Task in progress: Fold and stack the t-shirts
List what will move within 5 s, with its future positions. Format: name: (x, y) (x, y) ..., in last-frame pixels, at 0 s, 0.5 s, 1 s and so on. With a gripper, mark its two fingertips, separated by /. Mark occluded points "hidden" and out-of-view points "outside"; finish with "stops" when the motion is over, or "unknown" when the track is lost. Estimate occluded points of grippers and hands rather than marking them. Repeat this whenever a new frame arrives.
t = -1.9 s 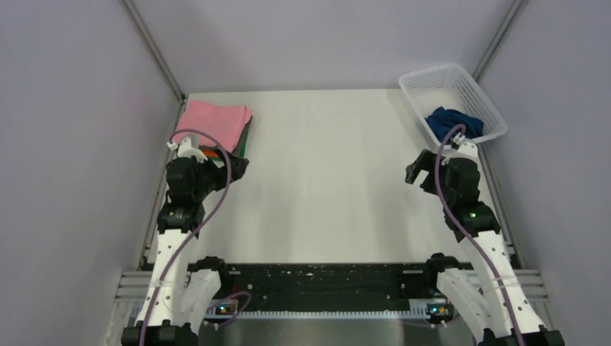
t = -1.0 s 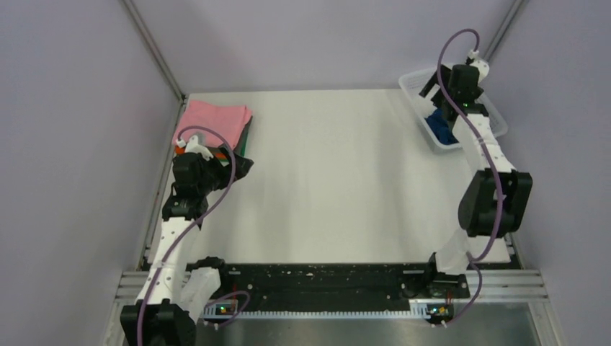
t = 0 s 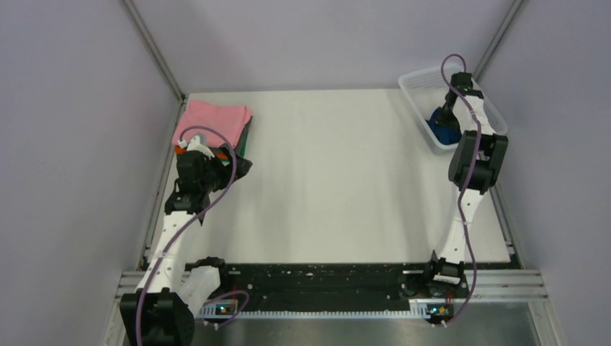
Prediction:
dark blue t-shirt: (453, 126) (434, 77) (358, 170) (336, 202) (336, 203) (337, 203) (332, 179) (326, 148) (320, 147) (313, 160) (313, 163)
robot's left gripper: (230, 175)/(250, 162) (231, 174)/(250, 161) (233, 181)/(251, 167) (267, 202)/(288, 193) (294, 227)/(309, 223) (308, 219)/(308, 219) (272, 170)/(272, 170) (196, 133)/(196, 133) (167, 131)/(167, 131) (187, 106)/(187, 106) (238, 96)/(238, 96)
robot's right gripper: (440, 131)/(441, 131) (443, 55)/(445, 55) (362, 116)/(380, 112) (373, 161)/(398, 163) (333, 169)/(354, 164) (345, 163)/(346, 163) (369, 130)/(370, 130) (442, 97)/(443, 97) (482, 106)/(483, 106) (463, 121)/(464, 121) (417, 145)/(418, 146)

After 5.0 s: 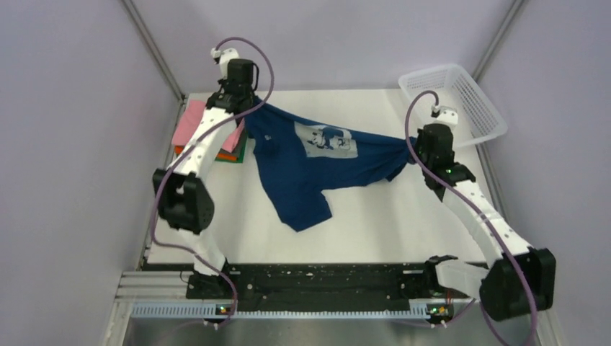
robot's left gripper: (241, 94)/(241, 94) (259, 86)/(259, 86) (254, 109)/(277, 101) (285, 174)/(311, 174) (287, 215)/(310, 215) (299, 211)/(299, 211) (245, 212)/(245, 212) stops
robot's right gripper: (418, 144)/(419, 144) (410, 136)/(411, 136) (411, 134)/(438, 142) (411, 160)/(439, 169) (410, 165)/(438, 173) (409, 166)/(437, 175) (404, 179)/(430, 187) (388, 206)/(410, 212) (389, 214)/(405, 219) (388, 206)/(403, 209) (391, 205)/(407, 208)

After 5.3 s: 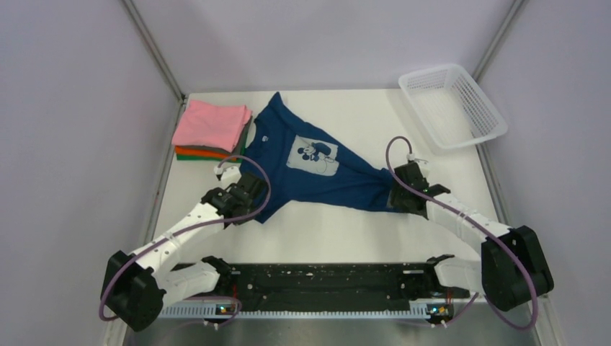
dark blue t-shirt: (306, 166) (306, 166) (316, 162) (308, 163) (290, 182) (322, 200) (321, 212) (320, 219) stops
robot's left gripper: (246, 215)/(246, 215) (246, 214)/(246, 214) (243, 178)/(243, 178) (160, 108)/(160, 108) (90, 92)/(90, 92) (237, 82)/(237, 82) (260, 126)/(284, 122) (278, 153)/(302, 147) (274, 200)/(298, 194) stops
robot's right gripper: (393, 203)/(408, 207) (396, 203)/(400, 205) (396, 181)/(397, 181) (444, 115)/(445, 115) (506, 117)/(507, 117) (435, 126)/(436, 127) (393, 157)/(413, 165) (370, 162)/(394, 168) (364, 161)/(386, 168) (364, 130)/(385, 140) (361, 136)/(384, 142)

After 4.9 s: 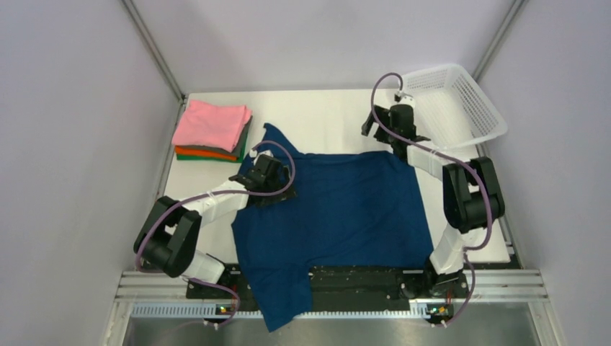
dark blue t-shirt: (320, 217) (320, 217) (323, 212) (323, 212) (323, 212) (323, 212) (323, 212) (323, 212) (323, 210) (324, 205) (324, 205)
robot's left gripper: (270, 201)/(294, 194) (269, 202)/(293, 194) (266, 204)/(291, 196) (268, 186)/(293, 178) (263, 156)/(279, 147) (270, 153)/(277, 149) (267, 157)/(274, 152) (275, 153)/(275, 153) (286, 127)/(286, 127) (296, 114)/(315, 104) (277, 142)/(301, 134)
robot's right gripper: (362, 127)/(385, 134) (363, 162)/(387, 167) (377, 133)/(401, 138) (362, 144)/(387, 145) (361, 174)/(385, 175) (362, 175)/(386, 176) (362, 176)/(387, 177) (363, 176)/(388, 177) (363, 176)/(389, 177) (364, 177)/(389, 178) (370, 169)/(396, 171)

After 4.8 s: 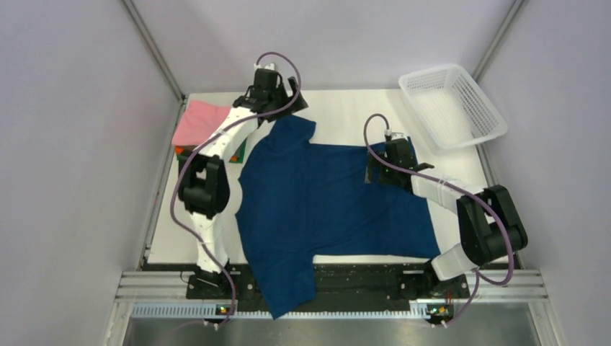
dark blue t-shirt: (324, 205) (324, 205) (322, 191) (322, 180) (322, 180) (322, 180) (322, 180) (322, 178) (323, 176) stops
robot's left gripper: (285, 115)/(307, 106) (267, 164)/(291, 158) (265, 148)/(287, 141) (264, 133)/(285, 124) (263, 143)/(290, 136) (261, 252)/(287, 252) (269, 282)/(284, 282) (280, 269)/(280, 269) (290, 245)/(290, 245) (285, 233)/(285, 233) (280, 218)/(280, 218)
robot's right gripper: (367, 176)/(393, 178) (376, 158)/(402, 161) (377, 145)/(401, 149) (375, 133)/(398, 138) (378, 140)/(405, 145) (384, 166)/(410, 172) (387, 170)/(414, 176) (404, 184)/(430, 199) (410, 217)/(427, 233) (415, 218)/(419, 223) (414, 214)/(414, 215)

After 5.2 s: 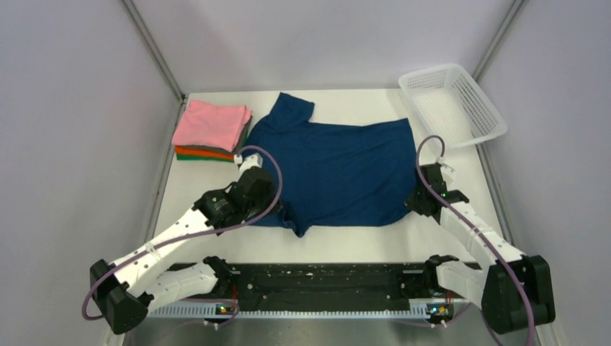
dark blue t-shirt: (322, 171) (323, 164) (323, 161) (323, 159) (323, 159) (323, 163) (325, 188) (320, 209) stops
robot's left gripper: (280, 204)/(280, 204) (270, 170)/(270, 170) (259, 161)/(259, 161) (257, 151)/(257, 151) (250, 146)/(274, 135) (267, 175)/(290, 165) (266, 204)/(288, 193) (254, 229)/(277, 216) (252, 183)/(277, 171) (265, 121)/(289, 114) (274, 135)/(287, 132)
robot's right gripper: (411, 204)/(411, 204) (409, 180)/(409, 180) (408, 170)/(408, 170) (411, 170)/(411, 170) (400, 156)/(422, 168) (365, 172)/(389, 178) (370, 200)/(395, 206) (367, 231)/(391, 240) (372, 195)/(397, 204) (385, 174)/(412, 184) (388, 178)/(414, 188)

